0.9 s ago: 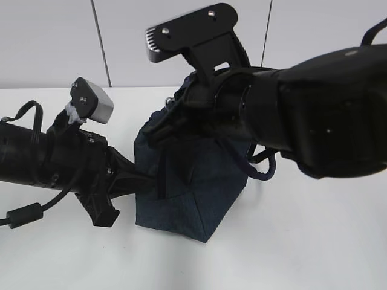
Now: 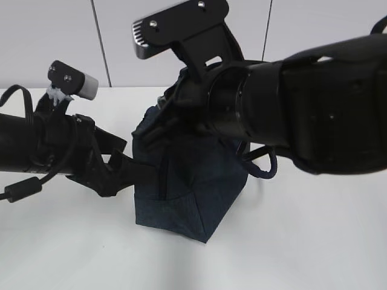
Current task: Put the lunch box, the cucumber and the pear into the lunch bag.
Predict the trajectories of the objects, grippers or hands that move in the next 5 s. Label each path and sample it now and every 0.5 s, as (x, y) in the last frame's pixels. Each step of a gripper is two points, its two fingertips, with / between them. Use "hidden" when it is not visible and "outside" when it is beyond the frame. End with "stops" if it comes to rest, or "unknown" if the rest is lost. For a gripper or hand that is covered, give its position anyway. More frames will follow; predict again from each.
dark blue lunch bag: (192, 159) (191, 160) (189, 161) (189, 162) (190, 162) (192, 163) (193, 164) (193, 166) (186, 170) (178, 175) (170, 179)
robot's left gripper: (137, 155)/(155, 173) (132, 147)/(150, 164) (117, 137)/(131, 149) (131, 142)/(145, 150) (152, 158)/(152, 158) (152, 158)/(153, 158) (154, 161)/(154, 161) (155, 163)/(155, 163) (143, 137)/(143, 137) (139, 135)/(145, 139) (116, 150)/(129, 163)
robot's right gripper: (164, 106)/(164, 106) (162, 122)/(162, 122) (163, 123)/(163, 122) (160, 123)/(160, 123) (170, 122)/(170, 121) (182, 104)/(182, 104) (210, 78)/(210, 78) (232, 68)/(232, 68) (235, 112)/(235, 112) (220, 113)/(235, 110) (224, 52)/(252, 44)

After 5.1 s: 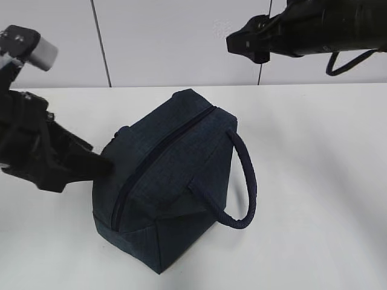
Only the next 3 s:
robot's left gripper: (103, 154)/(116, 167) outside outside stops
robot's right gripper: (226, 48)/(254, 39) (266, 147)/(292, 137) outside outside stops

